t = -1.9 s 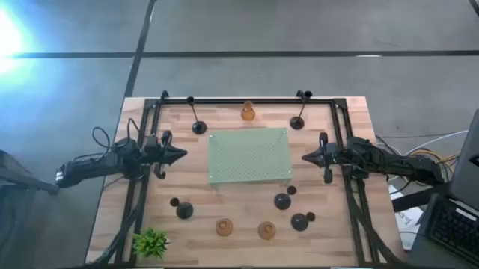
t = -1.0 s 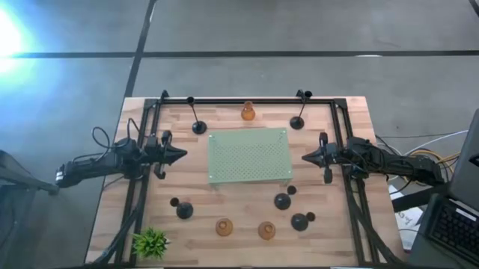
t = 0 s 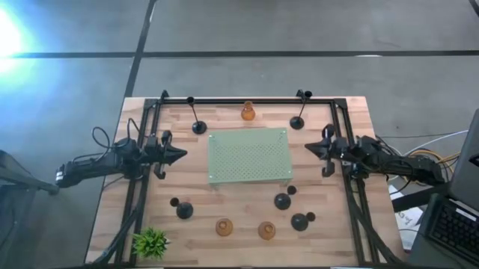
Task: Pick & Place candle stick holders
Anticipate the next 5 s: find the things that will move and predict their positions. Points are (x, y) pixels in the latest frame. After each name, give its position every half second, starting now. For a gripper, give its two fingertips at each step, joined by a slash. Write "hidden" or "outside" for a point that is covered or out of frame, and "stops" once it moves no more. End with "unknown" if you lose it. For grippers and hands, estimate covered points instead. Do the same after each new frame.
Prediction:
black candlestick holder: (301, 113) (301, 113) (301, 113) (301, 113) (301, 113) (299, 114) (295, 117) (291, 119) (285, 124) (279, 126) (276, 126)
robot's right gripper: (305, 145)/(305, 145) (302, 126)/(302, 126) (304, 117)/(311, 113) (303, 116)/(313, 111) (299, 108)/(307, 104) (299, 100)/(302, 98) (300, 95)/(300, 95) (290, 106)/(291, 106) (285, 113)/(285, 113) (276, 114)/(276, 114) (273, 113)/(273, 113)

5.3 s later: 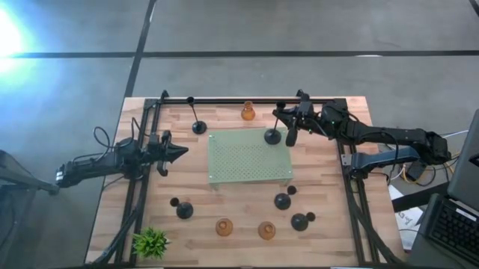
robot's left gripper: (188, 150)/(188, 150) (188, 150)/(188, 150) (188, 150)/(188, 150) (188, 150)/(188, 150) (188, 150)/(188, 150) (188, 150)/(188, 150) (189, 151)/(189, 151) (185, 133)/(187, 136) (183, 124)/(188, 129) (187, 119)/(193, 123) (184, 111)/(191, 114)
robot's right gripper: (273, 111)/(273, 111) (273, 112)/(273, 112) (272, 113)/(273, 111) (271, 115)/(274, 109) (272, 114)/(276, 105) (272, 118)/(277, 106) (289, 127)/(293, 115) (292, 132)/(295, 122) (291, 130)/(295, 120) (295, 124)/(299, 115) (295, 125)/(299, 115)

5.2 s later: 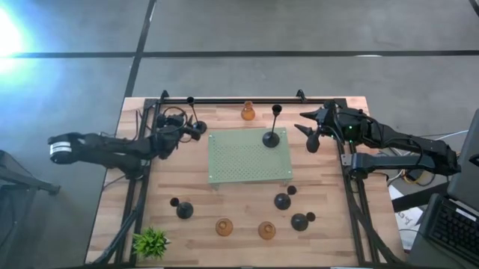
black candlestick holder: (196, 118) (195, 117) (196, 118) (198, 114) (198, 102) (220, 120) (238, 123) (248, 125) stops
robot's left gripper: (185, 112)/(192, 114) (186, 107)/(193, 109) (191, 105)/(197, 107) (198, 102)/(199, 102) (199, 90)/(200, 91) (222, 112)/(223, 112) (242, 113)/(242, 114) (253, 116)/(253, 116) (253, 116)/(253, 117) (247, 113)/(247, 118) (218, 126)/(217, 134)

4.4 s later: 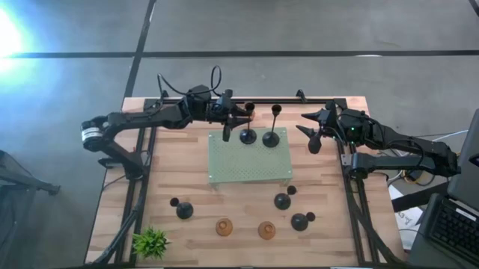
black candlestick holder: (249, 126) (249, 126) (249, 126) (249, 126) (249, 126) (249, 126) (249, 126) (246, 124) (233, 122) (223, 125) (217, 127)
robot's left gripper: (250, 114)/(250, 119) (224, 120)/(224, 127) (204, 153)/(202, 160) (200, 157)/(200, 165) (215, 141)/(216, 150) (232, 121)/(235, 128) (247, 109)/(251, 116) (251, 110)/(253, 115) (237, 112)/(237, 113) (226, 114)/(226, 114) (219, 115)/(219, 115)
robot's right gripper: (296, 126)/(301, 116) (297, 126)/(301, 117) (297, 129)/(302, 120) (309, 132)/(313, 123) (307, 130)/(312, 120) stops

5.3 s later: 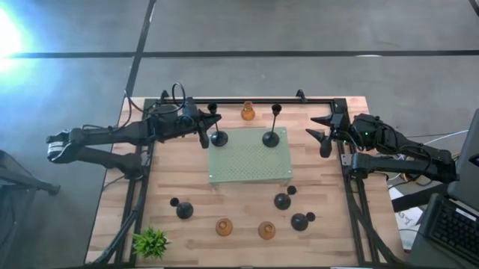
robot's left gripper: (220, 115)/(220, 115) (218, 114)/(220, 117) (217, 111)/(221, 118) (208, 109)/(212, 119) (200, 109)/(204, 119) stops
robot's right gripper: (306, 129)/(310, 120) (306, 130)/(310, 120) (305, 128)/(310, 119) (293, 129)/(296, 119) (283, 129)/(286, 118) (277, 126)/(279, 115) (269, 123)/(271, 115) (276, 114)/(276, 114) stops

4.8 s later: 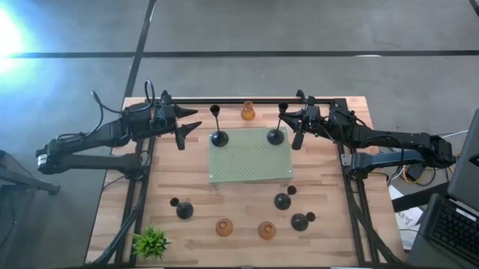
robot's left gripper: (197, 110)/(201, 120) (197, 111)/(201, 120) (197, 111)/(201, 120) (196, 112)/(200, 122) (188, 126)/(191, 135) (184, 145)/(186, 153) (185, 152)/(187, 159) (188, 152)/(189, 159) (186, 147)/(189, 154) (185, 143)/(188, 150) (184, 140)/(188, 147)
robot's right gripper: (279, 114)/(279, 114) (279, 115)/(280, 113) (278, 118)/(282, 110) (290, 121)/(296, 110) (306, 145)/(307, 135) (309, 167)/(307, 158) (306, 187)/(305, 178) (303, 196)/(304, 187) (319, 215)/(321, 208) (311, 225)/(313, 217) (306, 222)/(308, 213)

